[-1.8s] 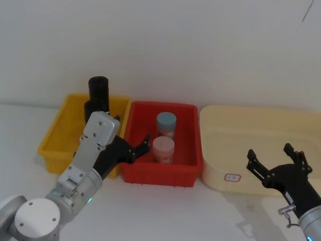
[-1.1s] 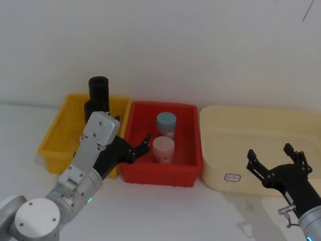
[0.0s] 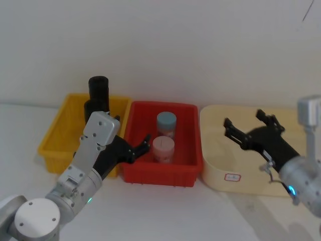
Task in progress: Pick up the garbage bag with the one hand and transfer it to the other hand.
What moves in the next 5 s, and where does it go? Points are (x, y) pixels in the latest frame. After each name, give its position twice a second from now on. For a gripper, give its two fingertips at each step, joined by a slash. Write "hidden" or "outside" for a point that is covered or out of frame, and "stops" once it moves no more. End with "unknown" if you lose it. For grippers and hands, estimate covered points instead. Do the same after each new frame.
black garbage bag roll: (96, 127) (96, 127) (96, 127) (96, 127) (96, 127) (96, 127) (96, 127) (96, 127) (96, 127) (99, 127) (103, 127)
robot's left gripper: (120, 120)/(149, 138) (119, 116)/(149, 133) (105, 109)/(137, 125) (71, 114)/(105, 130) (62, 117)/(95, 134) (60, 127)/(89, 143) (72, 126)/(99, 141) (79, 125)/(104, 139) (87, 128)/(110, 142) (97, 126)/(119, 140) (104, 128)/(118, 137)
robot's right gripper: (226, 120)/(257, 111) (202, 101)/(231, 89) (190, 96)/(218, 84) (183, 97)/(210, 87) (180, 96)/(207, 86) (179, 97)/(206, 88) (176, 97)/(203, 88) (172, 99)/(199, 89) (174, 97)/(200, 88) (176, 95)/(202, 86) (176, 95)/(202, 86)

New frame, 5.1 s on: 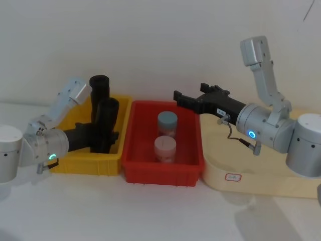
pink-lidded jar: (165, 150) (165, 150) (165, 150) (165, 150) (165, 150) (165, 150) (165, 150) (165, 149) (167, 142) (180, 116) (212, 94)
robot's right gripper: (176, 95)/(202, 86) (170, 106)/(195, 94) (158, 125)/(183, 110) (156, 138)/(179, 121) (154, 146)/(177, 129) (153, 151)/(175, 134) (153, 152)/(174, 137) (156, 150)/(171, 140) (157, 141)/(172, 131) (172, 111)/(189, 101) (203, 88)/(223, 79)

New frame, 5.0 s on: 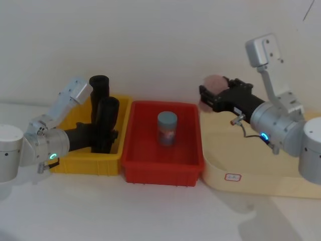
black garbage bag roll: (105, 126) (105, 126) (105, 126) (104, 122) (102, 101) (100, 80) (118, 92) (157, 106) (175, 109) (176, 108) (177, 108)
pink-lidded jar: (212, 94) (235, 109) (257, 124) (275, 136) stops
robot's left gripper: (107, 129)/(116, 135) (107, 129)/(116, 135) (107, 129)/(116, 135) (108, 128)/(117, 134) (108, 99)/(118, 105) (107, 78)/(116, 84) (126, 96)/(133, 101) (165, 109)/(171, 114) (182, 113)/(186, 118) (184, 112)/(188, 117) (184, 111)/(189, 117)
robot's right gripper: (203, 88)/(223, 79) (244, 79)/(266, 71) (267, 90)/(293, 84) (269, 96)/(303, 90) (271, 98)/(304, 92) (271, 93)/(305, 87) (260, 76)/(295, 66) (240, 79)/(272, 65) (224, 81)/(254, 65) (214, 86)/(243, 71) (203, 90)/(230, 78)

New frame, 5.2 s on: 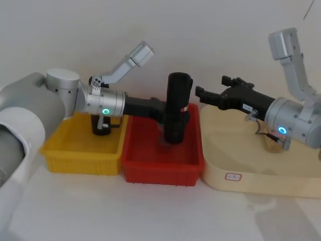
robot's right gripper: (198, 91)/(223, 79) (185, 90)/(208, 79) (178, 90)/(200, 80) (171, 92)/(193, 81) (168, 95)/(189, 83) (167, 95)/(189, 82) (163, 95)/(185, 80) (156, 97)/(178, 81) (154, 96)/(173, 82) (157, 94)/(169, 84) (157, 93)/(168, 85)

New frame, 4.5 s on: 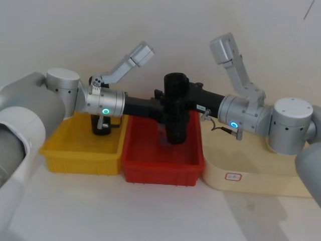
black garbage bag roll: (176, 108) (176, 108) (176, 108) (176, 108) (176, 106) (177, 99) (189, 94) (201, 88) (217, 87) (239, 95) (262, 126)
robot's right gripper: (157, 94)/(169, 84) (157, 93)/(168, 85) (157, 93)/(167, 85) (157, 93)/(167, 85) (156, 93)/(167, 85) (156, 83)/(167, 74) (163, 70)/(176, 59) (174, 72)/(186, 59) (192, 75)/(205, 61) (223, 77)/(235, 63) (236, 83)/(259, 60)

